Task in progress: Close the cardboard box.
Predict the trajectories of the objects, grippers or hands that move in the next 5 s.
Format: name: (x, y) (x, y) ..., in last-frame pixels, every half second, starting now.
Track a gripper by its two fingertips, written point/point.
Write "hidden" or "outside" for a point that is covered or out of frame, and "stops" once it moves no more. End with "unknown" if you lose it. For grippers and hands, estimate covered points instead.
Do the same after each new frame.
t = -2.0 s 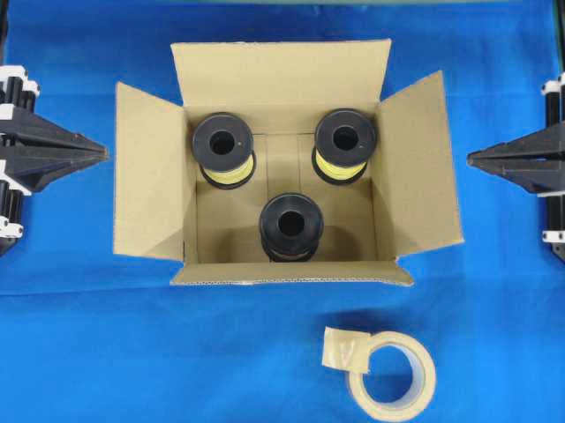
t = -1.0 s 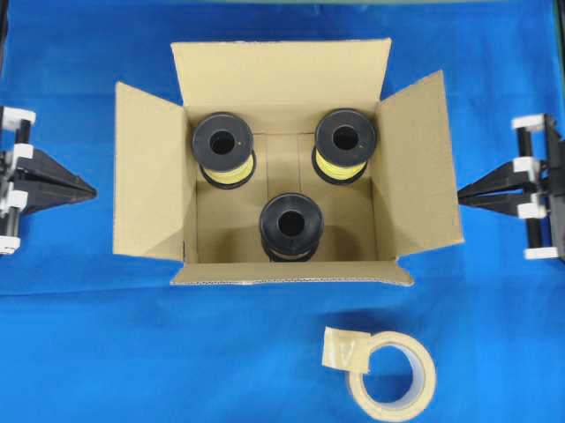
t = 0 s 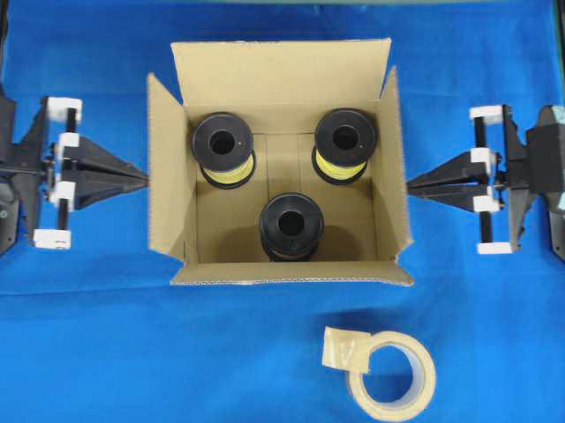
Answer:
cardboard box: (283, 168) (286, 167) (286, 167) (286, 165) (286, 160) (286, 157) (286, 156) (286, 156) (286, 156) (285, 152) (285, 151)
robot's left gripper: (146, 180)/(146, 184) (222, 177)/(222, 181) (249, 187)/(249, 191) (280, 149)/(280, 153) (318, 100)/(319, 104) (324, 99)/(325, 103) (321, 101)/(322, 105) stops
robot's right gripper: (407, 193)/(407, 185) (355, 197)/(355, 190) (340, 204)/(340, 197) (340, 204)/(340, 197) (339, 205)/(339, 198) (339, 206)/(339, 199) (357, 233)/(356, 225) (422, 341)/(418, 333) (402, 346)/(398, 339) (379, 230)/(378, 223) (364, 214)/(364, 207)

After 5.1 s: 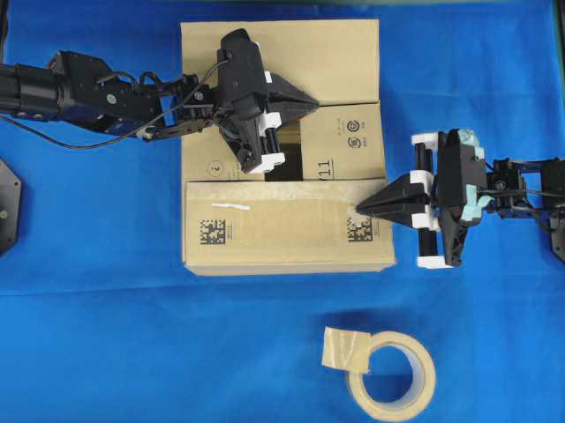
cardboard box: (285, 151) (285, 151) (285, 151) (285, 151) (285, 152) (285, 176) (286, 185) stops
robot's left gripper: (319, 104)/(320, 108) (319, 80)/(320, 84) outside outside (282, 8)/(283, 12) (284, 71)/(285, 75) (269, 140)/(270, 143) (253, 152)/(254, 155) (252, 152)/(253, 155) (255, 152)/(256, 155) (217, 156)/(218, 160)
robot's right gripper: (364, 214)/(364, 207) (363, 214)/(363, 207) (363, 214)/(363, 207) (362, 214)/(363, 207) (362, 213)/(363, 207) (362, 213)/(362, 206) (362, 212)/(362, 205) (360, 206)/(361, 199) (359, 175)/(360, 168) stops

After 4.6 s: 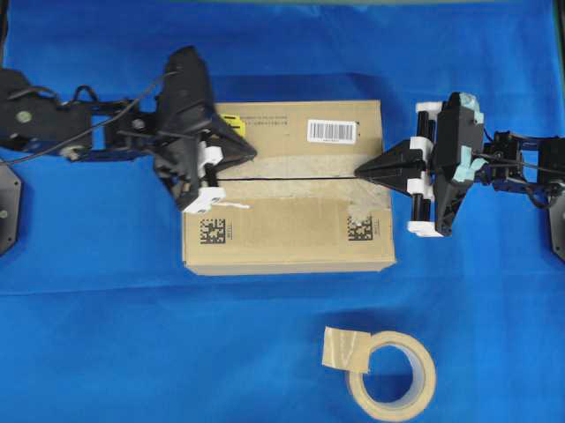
robot's left gripper: (254, 153)/(255, 157) (208, 156)/(208, 160) (217, 180)/(217, 183) (219, 181)/(219, 185) stops

